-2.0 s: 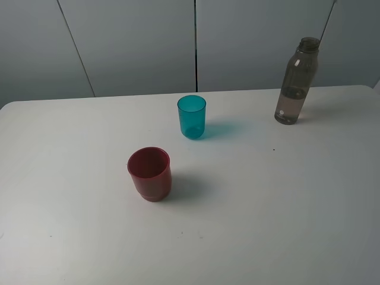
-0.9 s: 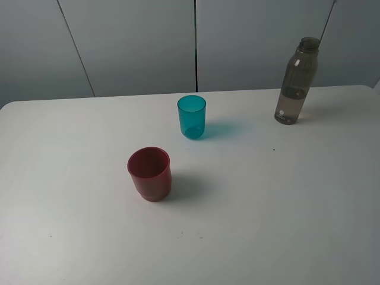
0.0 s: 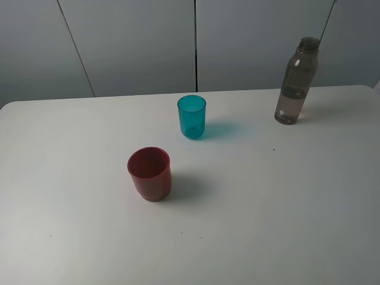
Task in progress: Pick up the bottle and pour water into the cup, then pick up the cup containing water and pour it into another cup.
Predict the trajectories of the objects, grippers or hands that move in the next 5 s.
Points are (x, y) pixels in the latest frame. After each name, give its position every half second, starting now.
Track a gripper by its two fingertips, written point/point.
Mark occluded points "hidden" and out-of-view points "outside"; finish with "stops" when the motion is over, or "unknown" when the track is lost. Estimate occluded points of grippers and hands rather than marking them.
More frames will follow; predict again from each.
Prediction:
black robot gripper: outside outside outside outside (276, 124)/(306, 120) (272, 117)/(303, 115) (271, 114)/(303, 112) (271, 111)/(303, 110) (269, 108)/(303, 107) (266, 103)/(301, 102) (269, 100)/(303, 99)

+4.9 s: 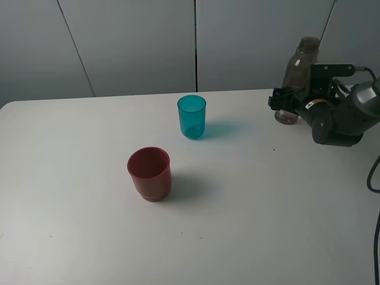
smoky transparent bottle: (297, 81) (297, 81) (297, 81) (297, 81) (297, 81) (291, 71) (258, 52) (231, 36) (222, 53) (222, 63) (225, 66)
black robot gripper: (270, 101)/(303, 100) (268, 97)/(303, 97) (267, 97)/(301, 98) (267, 97)/(299, 98) (267, 97)/(297, 99) (262, 89)/(293, 89) (233, 77)/(263, 72) (211, 68)/(241, 58) (213, 78)/(236, 59) (218, 82)/(230, 54) (223, 83)/(230, 54)

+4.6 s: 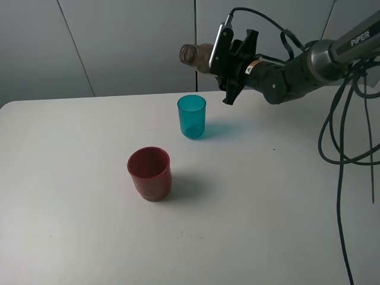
smoky transparent bottle: (223, 64) (225, 66) (227, 69) (230, 71) (231, 70) (232, 70) (233, 68) (232, 63) (231, 62) stops
black robot gripper: (218, 83)/(229, 53) (224, 83)/(230, 54) (229, 84)/(232, 54) (234, 84)/(234, 54) (238, 82)/(233, 53) (241, 81)/(232, 52) (242, 78)/(231, 51) (242, 73)/(230, 45) (241, 70)/(227, 44) (241, 68)/(224, 43) (241, 67)/(223, 43)

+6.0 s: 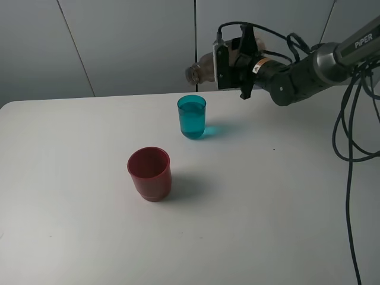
smoky transparent bottle: (226, 62) (243, 53) (284, 58) (290, 72) (286, 77) (287, 77) stops
black robot gripper: (235, 74)/(229, 45) (236, 74)/(251, 50) (260, 82)/(290, 77) (265, 91)/(294, 91) (263, 98)/(293, 96) (260, 97)/(295, 96) (266, 111)/(300, 107) (269, 130)/(306, 117) (234, 132)/(266, 111) (205, 135)/(232, 112) (192, 134)/(217, 111)

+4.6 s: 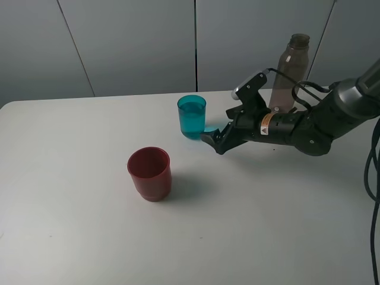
black robot gripper: (200, 136)/(226, 112) (190, 134)/(215, 111) (185, 132)/(211, 109) (181, 131)/(207, 109) (177, 131)/(204, 109) (174, 129)/(201, 108) (171, 126)/(199, 106) (170, 124)/(198, 105) (171, 122)/(198, 105) (172, 119)/(197, 107) (172, 116)/(196, 104)

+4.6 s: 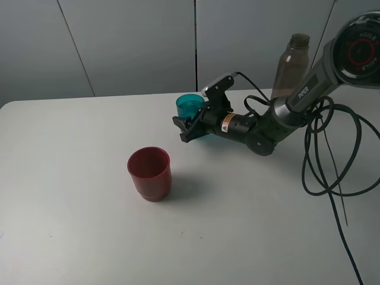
teal translucent cup: (191, 115) (190, 111) (190, 106) (187, 106) (182, 109) (178, 112) (171, 115) (167, 116) (164, 114) (162, 110) (160, 107)
black robot gripper: (173, 119)/(197, 107) (172, 115)/(196, 103) (170, 111)/(196, 99) (167, 113)/(193, 99) (163, 119)/(188, 101) (158, 125)/(184, 102) (151, 129)/(178, 101) (149, 132)/(172, 99) (153, 131)/(163, 93) (159, 129)/(155, 87) (164, 127)/(149, 82)

